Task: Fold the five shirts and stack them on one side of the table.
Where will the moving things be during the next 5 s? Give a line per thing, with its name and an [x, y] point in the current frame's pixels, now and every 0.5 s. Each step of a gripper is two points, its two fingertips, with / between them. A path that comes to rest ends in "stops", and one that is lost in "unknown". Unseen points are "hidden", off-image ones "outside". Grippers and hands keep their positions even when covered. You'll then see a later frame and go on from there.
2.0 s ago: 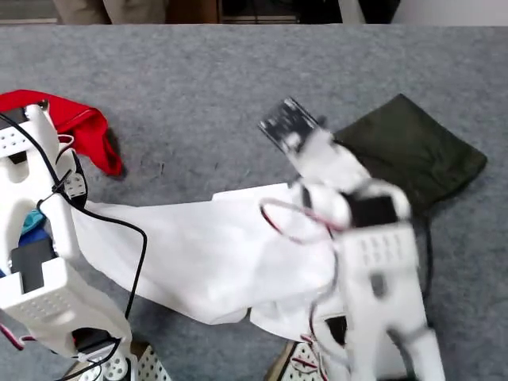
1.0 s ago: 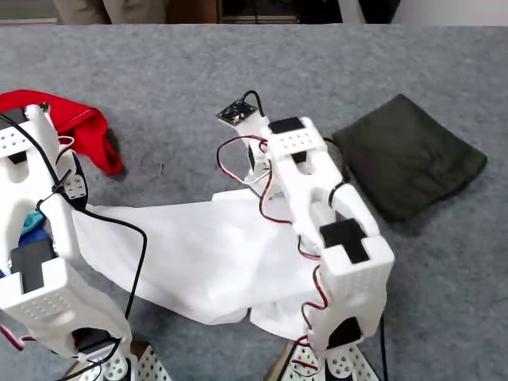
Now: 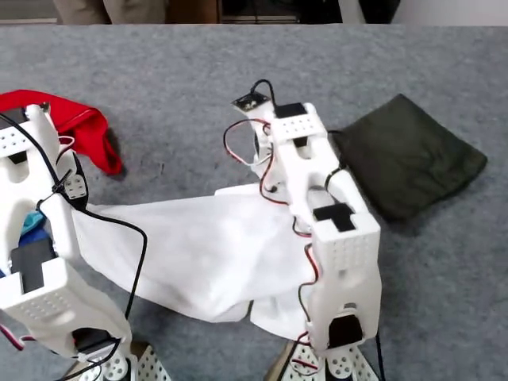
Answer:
white printed T-shirt: [229, 251] [228, 243] [227, 235] [230, 228] [236, 221] [235, 224] stops
left gripper: [83, 207]/[77, 208] [87, 206]/[74, 208] [92, 205]/[71, 209] [98, 186]/[75, 194] [106, 156]/[83, 168] [129, 159]/[97, 172] [133, 173]/[105, 179] [132, 167]/[106, 174] [139, 156]/[113, 167] [134, 168]/[113, 173] [138, 169]/[119, 173]
right gripper: [272, 189]/[279, 187] [274, 159]/[281, 157] [276, 130]/[283, 128] [287, 110]/[295, 108] [306, 97]/[314, 94] [309, 111]/[317, 109] [310, 122]/[318, 120] stops

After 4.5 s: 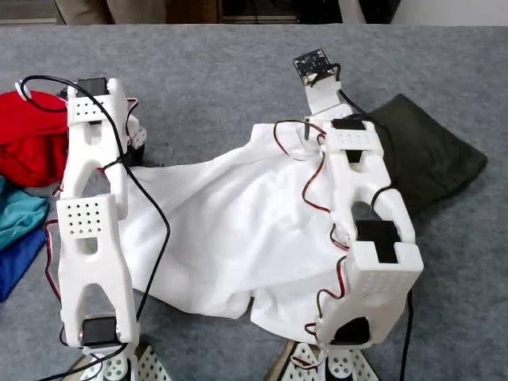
white printed T-shirt: [235, 226] [235, 226] [235, 226] [235, 226] [235, 225] [233, 207] [252, 187] [264, 165] [250, 136] [230, 138] [239, 162]
left gripper: [134, 168]/[113, 173] [138, 169]/[119, 173] [143, 169]/[124, 172] [144, 168]/[134, 170] [140, 160]/[134, 162] [116, 115]/[110, 117] [95, 130]/[89, 133] [51, 161]/[45, 164] [10, 154]/[8, 159] [0, 150]/[0, 155] [0, 167]/[0, 172]
right gripper: [310, 122]/[318, 121] [310, 122]/[318, 121] [310, 122]/[318, 121] [310, 122]/[318, 121] [310, 122]/[318, 120] [327, 89]/[335, 87] [347, 48]/[358, 44] [378, 13]/[394, 10] [399, 0]/[420, 0] [400, 5]/[420, 3] [425, 26]/[450, 13]

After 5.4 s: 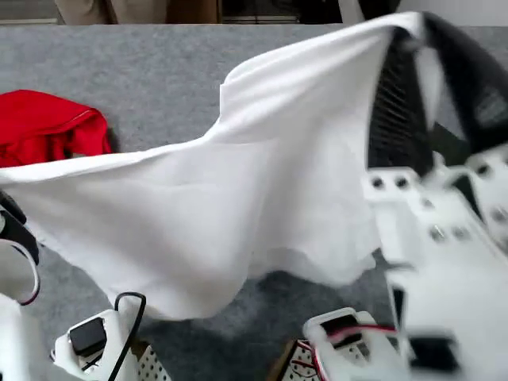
white printed T-shirt: [238, 182] [205, 161] [210, 146] [206, 161] [207, 176] [208, 142] [220, 108] [255, 210] [238, 199] [214, 174] [206, 167]
left gripper: [0, 179]/[0, 183] [40, 106]/[33, 110] [75, 98]/[67, 102] [79, 109]/[72, 113] [96, 132]/[89, 135] [51, 108]/[44, 112] [4, 93]/[2, 98] [0, 166]/[0, 172] [0, 155]/[0, 161] [49, 103]/[43, 108] [71, 89]/[65, 93]
right gripper: [402, 29]/[425, 15] [277, 0]/[288, 0] [259, 0]/[269, 0] [270, 29]/[279, 26] [294, 50]/[303, 45] [310, 22]/[321, 20] [362, 0]/[379, 0] [484, 126]/[487, 114] [448, 58]/[463, 48] [313, 7]/[324, 5] [279, 10]/[288, 7]

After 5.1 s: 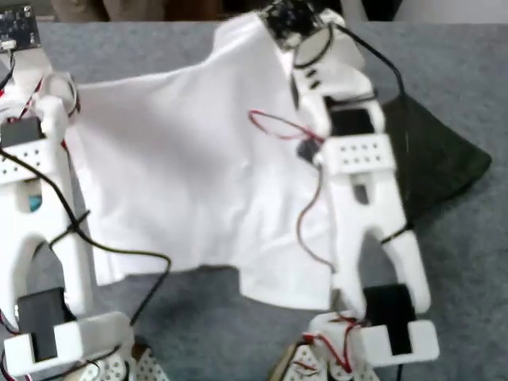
white printed T-shirt: [206, 167] [215, 194] [219, 212] [218, 218] [217, 223] stops
left gripper: [74, 88]/[67, 92] [93, 145]/[86, 148] [103, 191]/[96, 193] [102, 219]/[95, 221] [101, 248]/[94, 249] [111, 255]/[104, 256] [105, 250]/[92, 253] [86, 234]/[72, 239] [92, 220]/[77, 225] [103, 206]/[89, 212] [105, 209]/[93, 215]
right gripper: [278, 13]/[287, 9] [288, 107]/[297, 102] [295, 177]/[303, 172] [297, 210]/[303, 204] [298, 242]/[303, 236] [291, 262]/[294, 255] [292, 270]/[297, 247] [299, 263]/[303, 238] [290, 229]/[300, 211] [278, 190]/[296, 180] [296, 182]/[314, 173]

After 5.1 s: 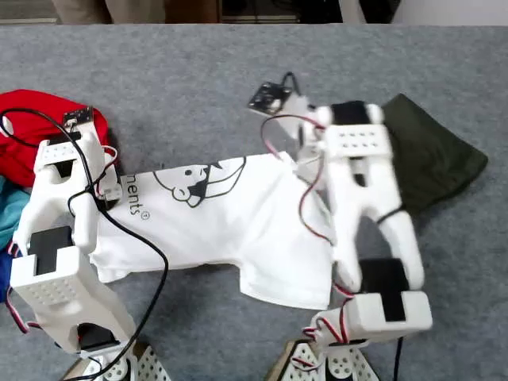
left gripper: [106, 210]/[94, 215] [106, 210]/[94, 215] [106, 210]/[94, 215] [106, 210]/[94, 215] [106, 210]/[94, 215] [106, 210]/[94, 215] [106, 210]/[94, 215] [107, 210]/[95, 215] [117, 211]/[103, 216] [127, 219]/[112, 224] [137, 260]/[123, 263]
right gripper: [300, 180]/[317, 171] [329, 194]/[344, 190] [314, 198]/[328, 193] [298, 198]/[306, 194] [326, 196]/[333, 193] [341, 190]/[350, 186] [321, 173]/[338, 168] [284, 184]/[302, 177] [300, 183]/[317, 175] [308, 194]/[326, 186] [286, 256]/[304, 248]

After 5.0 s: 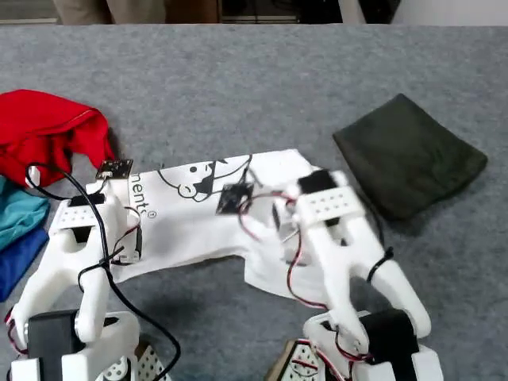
left gripper: [137, 260]/[123, 263] [125, 256]/[112, 260] [115, 223]/[100, 228] [114, 206]/[97, 213] [106, 219]/[91, 225] [98, 231]/[84, 237] [91, 249]/[78, 255] [90, 268]/[79, 274] [94, 271]/[83, 277] stops
right gripper: [286, 256]/[304, 248] [281, 261]/[299, 254] [278, 230]/[296, 222] [279, 192]/[297, 184] [284, 221]/[299, 209] [288, 251]/[301, 235] [287, 281]/[298, 262] [271, 298]/[283, 280] [261, 304]/[273, 286] [256, 295]/[266, 282] [250, 284]/[259, 275]

